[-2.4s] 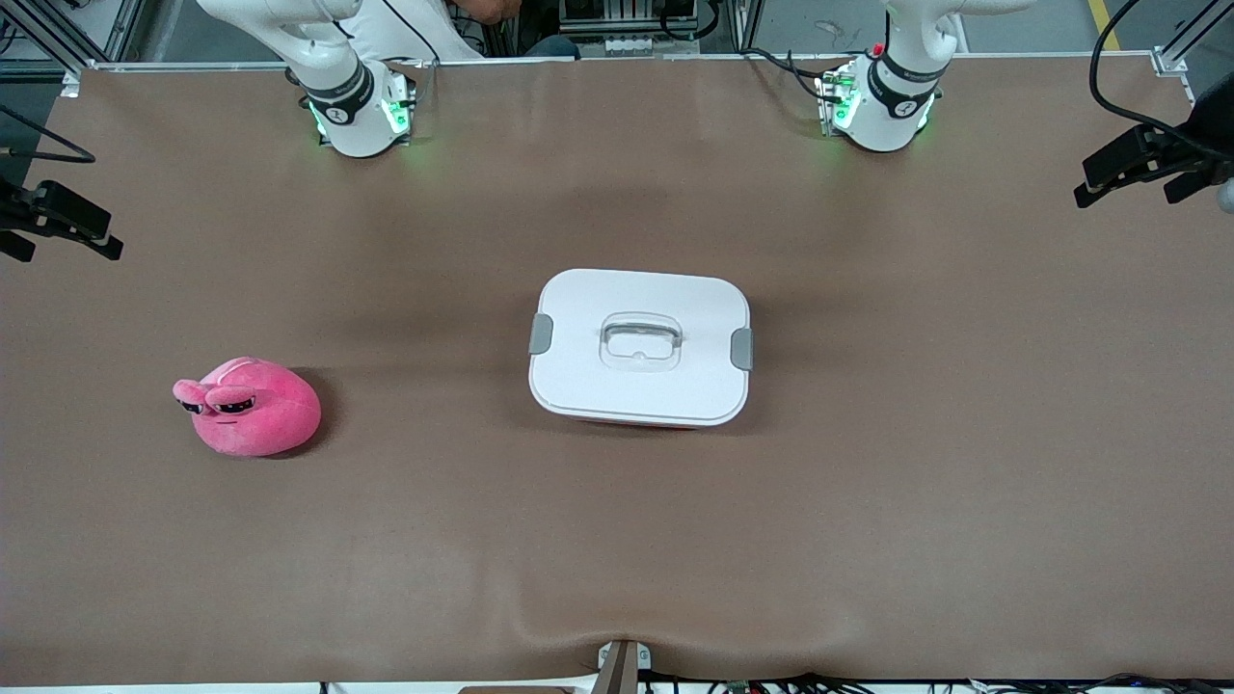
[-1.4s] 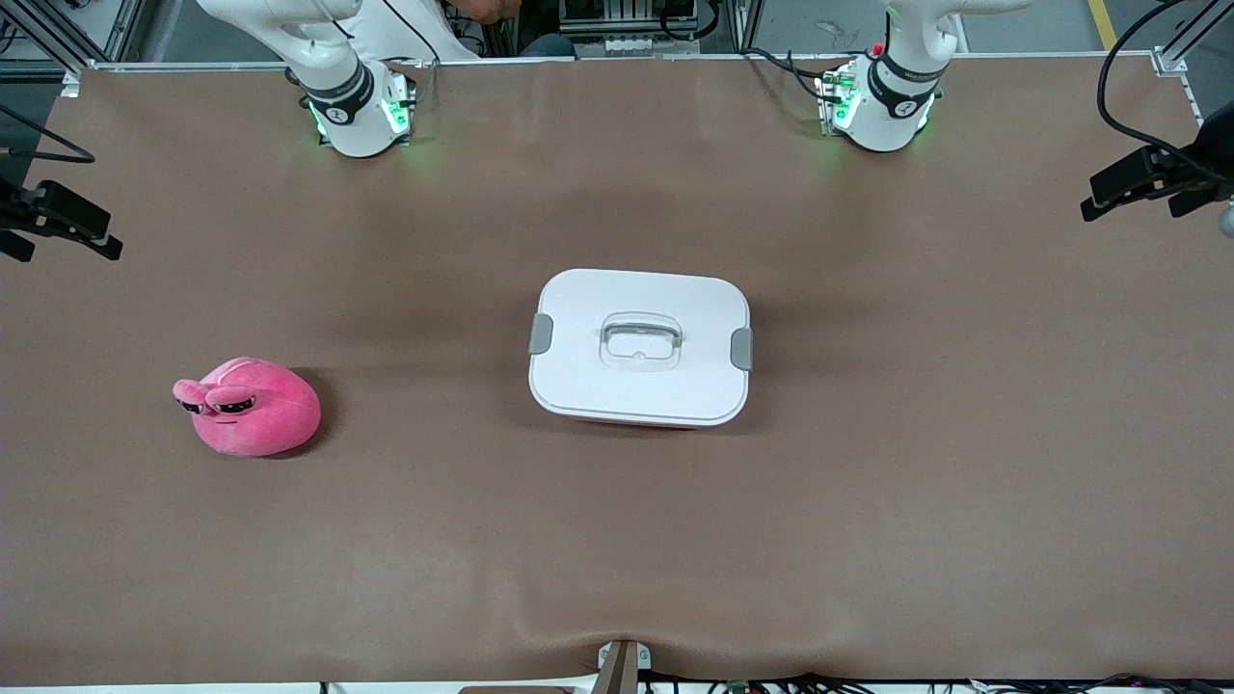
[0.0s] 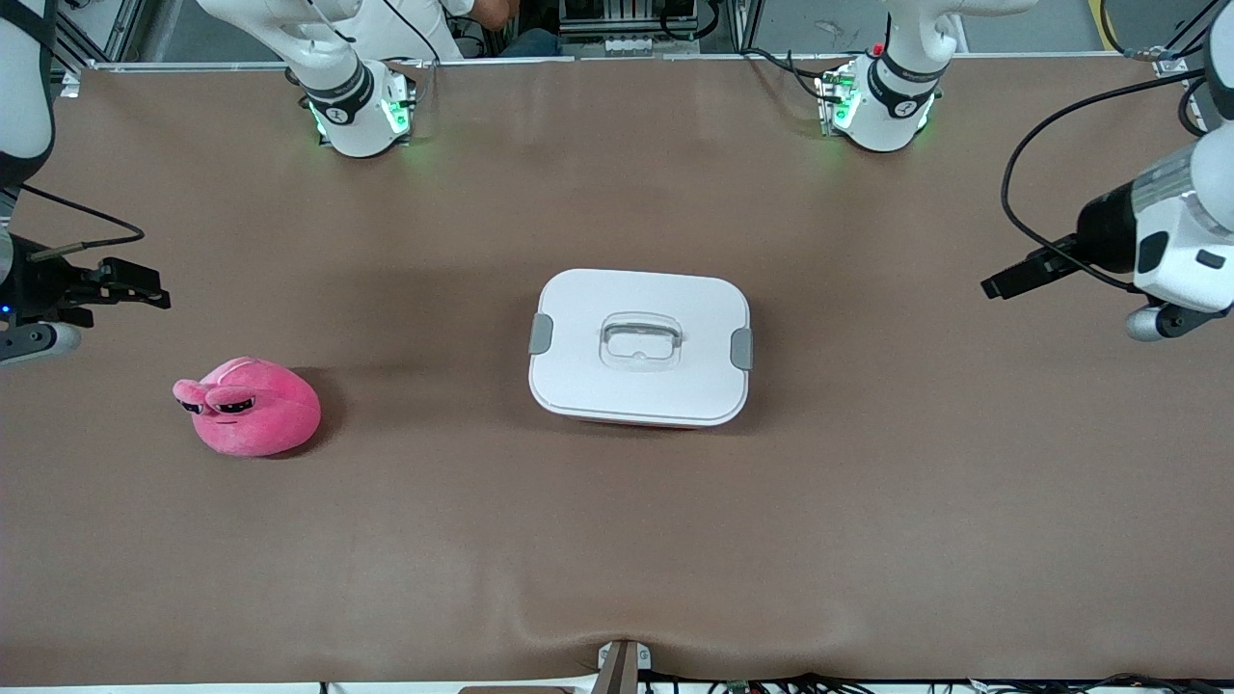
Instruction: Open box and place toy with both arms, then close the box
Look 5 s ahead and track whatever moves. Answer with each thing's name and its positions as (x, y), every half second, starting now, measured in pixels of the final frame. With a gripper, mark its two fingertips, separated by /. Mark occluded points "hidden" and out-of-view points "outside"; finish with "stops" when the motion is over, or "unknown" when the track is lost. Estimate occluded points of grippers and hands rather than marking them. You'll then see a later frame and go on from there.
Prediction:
pink plush toy: (251, 407) (251, 407) (251, 407) (251, 407) (251, 407) (251, 407) (251, 407) (251, 410) (241, 414) (228, 420) (216, 418)
robot's left gripper: (990, 291)/(1049, 261) (935, 299)/(985, 255) (864, 320)/(905, 269) (793, 330)/(823, 272) (728, 336)/(746, 275) (684, 343)/(690, 283) (658, 348)/(659, 290) (646, 354)/(646, 302) (643, 352)/(643, 310) (643, 349)/(643, 318) (639, 345)/(639, 323)
robot's right gripper: (94, 317)/(165, 301) (108, 364)/(170, 323) (148, 398)/(194, 342) (207, 431)/(224, 371) (229, 432)/(239, 374) (228, 430)/(238, 373) (226, 430)/(237, 377) (231, 413)/(234, 400) (222, 411)/(223, 404) (192, 416)/(194, 409) (170, 411)/(174, 404)

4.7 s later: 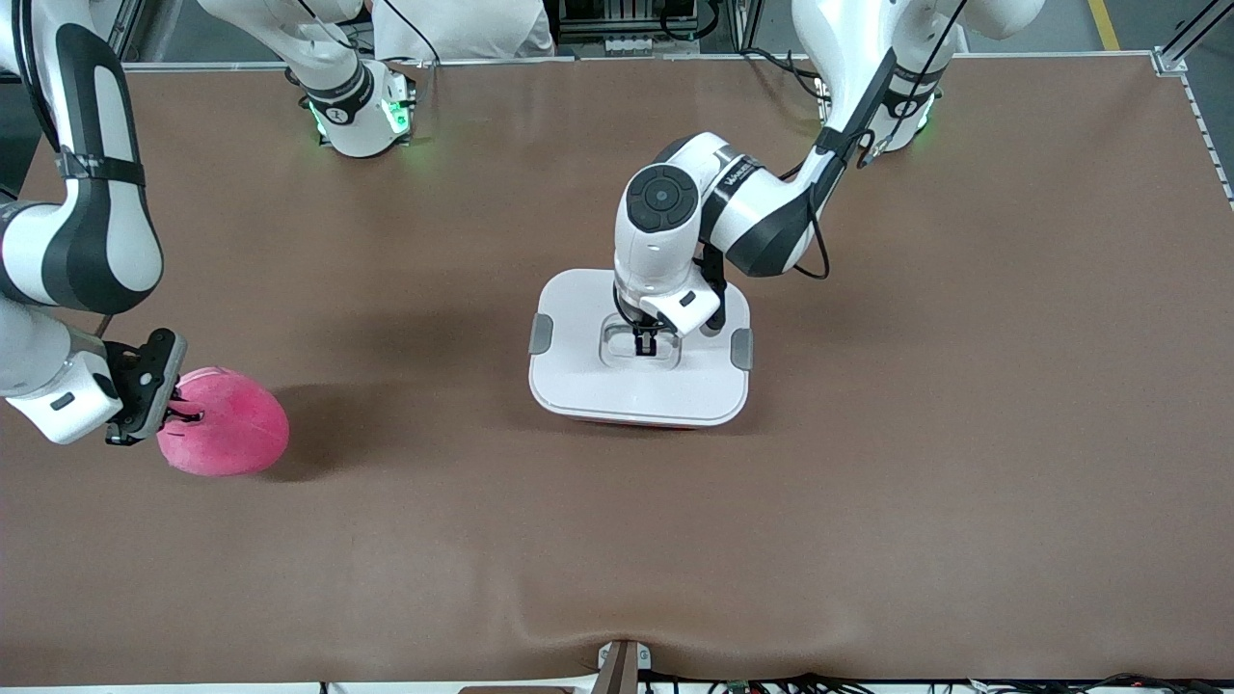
pink plush toy: (222, 422) (214, 417) (229, 417) (268, 412) (297, 405) (306, 395) (355, 376) (441, 351) (526, 330) (589, 333) (599, 339)
white box lid with handle: (640, 347) (640, 347) (641, 347) (642, 347) (647, 350) (668, 357) (713, 365) (781, 373) (843, 378) (870, 368) (869, 366)
robot's left gripper: (641, 349)/(641, 320) (639, 342)/(639, 327) (638, 338)/(638, 332) (640, 339)/(640, 335) (641, 342)/(641, 338) (644, 341)/(644, 337) (718, 364)/(718, 359) (786, 375)/(785, 370) (848, 373)/(848, 368) (877, 361)/(877, 357) (875, 360)/(875, 356)
robot's right gripper: (180, 415)/(182, 407) (166, 411)/(170, 404) (184, 410)/(189, 403) (224, 403)/(230, 397) (257, 394)/(263, 389) (262, 388)/(268, 383) (310, 376)/(317, 371) (422, 338)/(430, 335) (506, 314)/(514, 311) (564, 317)/(572, 315) (584, 322)/(592, 321)

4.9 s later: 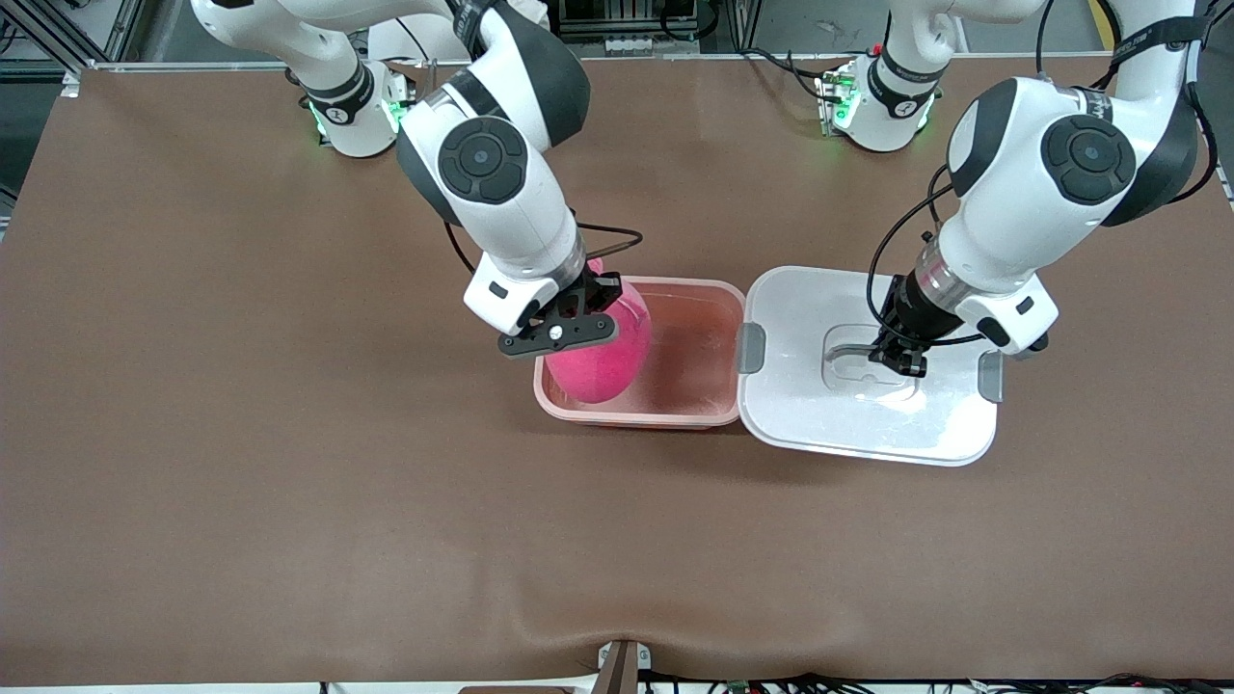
pink plush toy: (598, 337) (603, 344) (610, 356) (615, 365) (641, 366) (640, 361) stops
white box lid with handle: (870, 366) (868, 366) (868, 366) (868, 366) (868, 366) (868, 366) (868, 366) (875, 366) (857, 361) (785, 352) (711, 350)
robot's left gripper: (875, 360)/(875, 356) (875, 360)/(874, 355) (874, 360)/(874, 355) (874, 360)/(874, 355) (874, 360)/(873, 355) (873, 360)/(873, 355) (873, 360)/(873, 355) (886, 362)/(886, 358) (880, 359)/(879, 354) (784, 344)/(783, 339) (705, 344)/(705, 340)
robot's right gripper: (580, 321)/(588, 320) (590, 326)/(597, 325) (594, 342)/(601, 341) (608, 361)/(614, 361) (674, 360)/(680, 361) (681, 363)/(694, 363) (663, 367)/(715, 367) (646, 367)/(705, 367) (541, 372)/(602, 367) (386, 371)/(449, 370) (212, 336)/(279, 337)

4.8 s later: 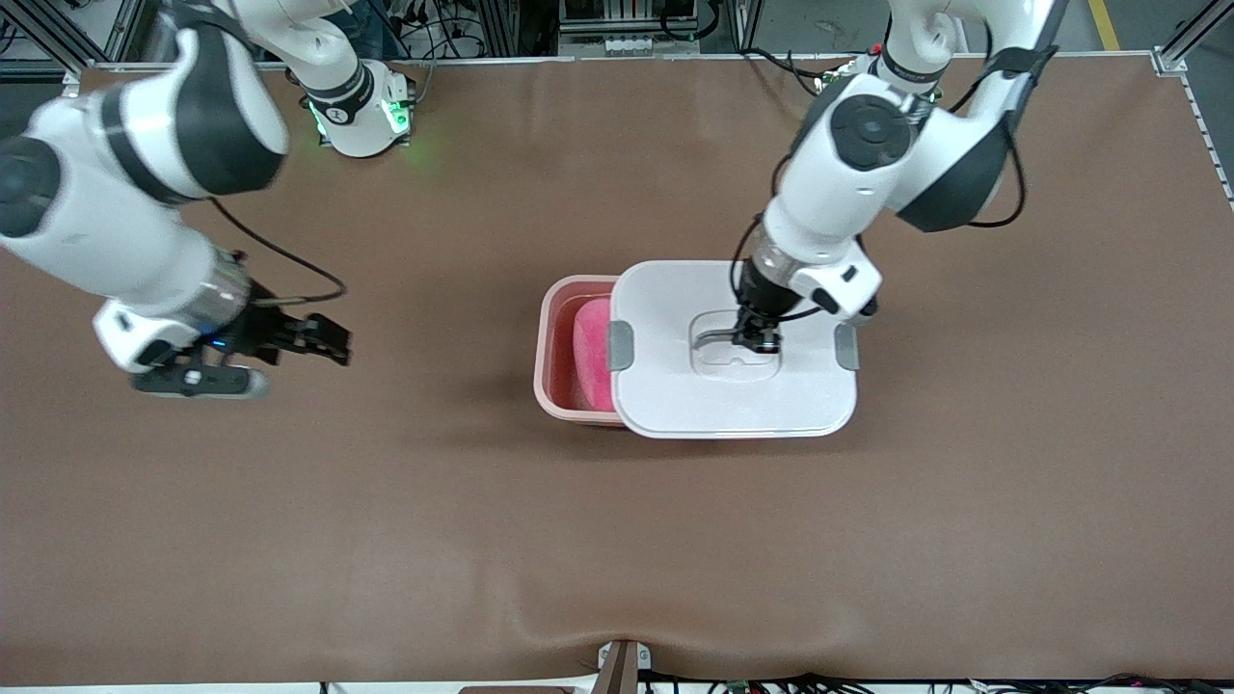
white box lid with handle: (733, 349) (678, 353) (667, 351) (657, 350) (646, 349) stops
robot's left gripper: (738, 343)/(737, 338) (680, 347)/(679, 342) (663, 347)/(662, 343) (649, 345)/(649, 341) (643, 340)/(643, 336) stops
robot's right gripper: (281, 359)/(346, 360) (146, 289)/(218, 287) (110, 228)/(190, 225) (87, 227)/(169, 220) (89, 227)/(170, 219) (80, 231)/(160, 224) (73, 231)/(151, 229) (74, 231)/(153, 231) (65, 231)/(143, 233) (59, 236)/(138, 238) (60, 242)/(140, 245)

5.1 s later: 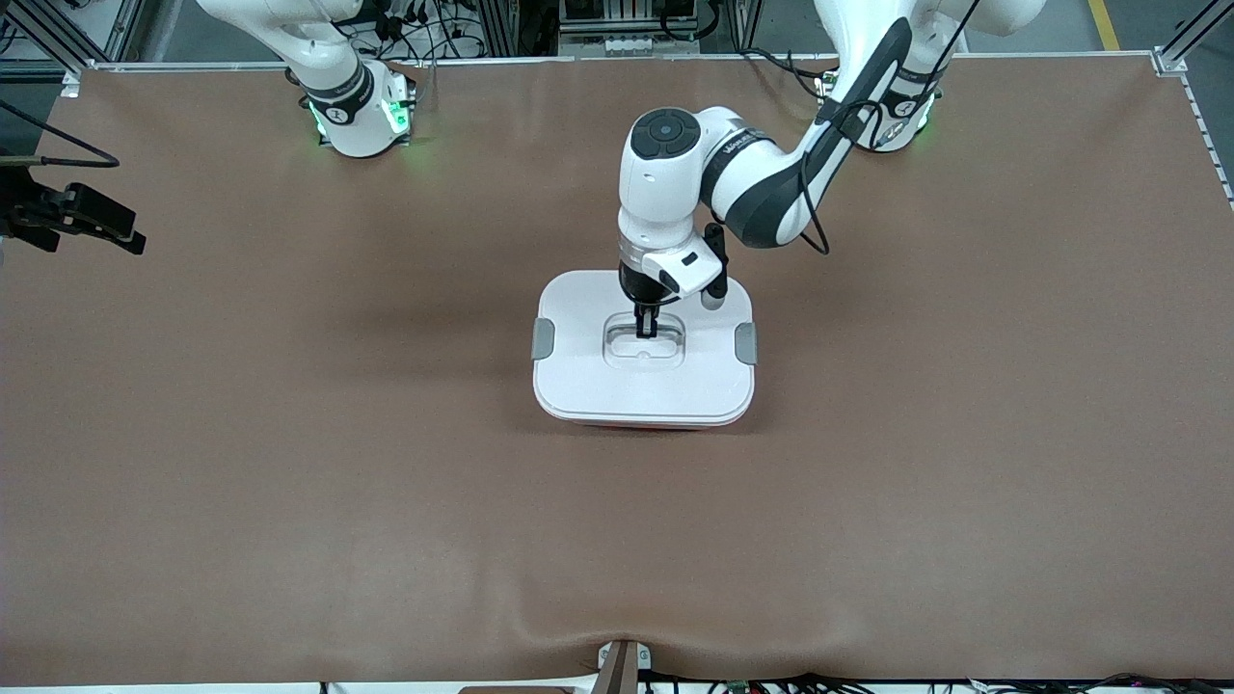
robot's left gripper: (642, 337)/(642, 333) (643, 339)/(643, 335) (641, 339)/(641, 336) (642, 339)/(642, 335) (643, 348)/(643, 329) (647, 362)/(644, 313) (685, 367)/(685, 315) (751, 378)/(757, 319) (818, 384)/(834, 325) (889, 380)/(914, 322) (980, 342)/(1027, 298)

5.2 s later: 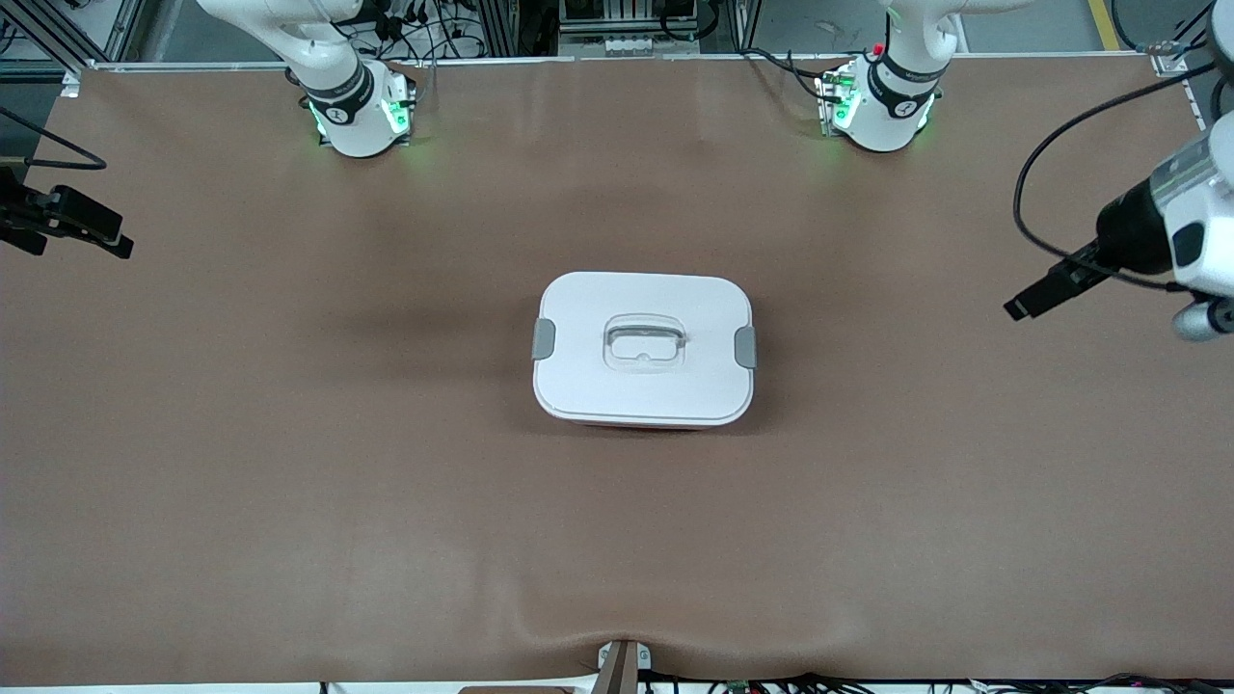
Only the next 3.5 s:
robot's left gripper: (1011, 314)/(1065, 277) (1055, 232)/(1126, 211) (1094, 211)/(1174, 205) (1094, 205)/(1175, 199) (1085, 208)/(1165, 203) (1078, 218)/(1156, 213) stops

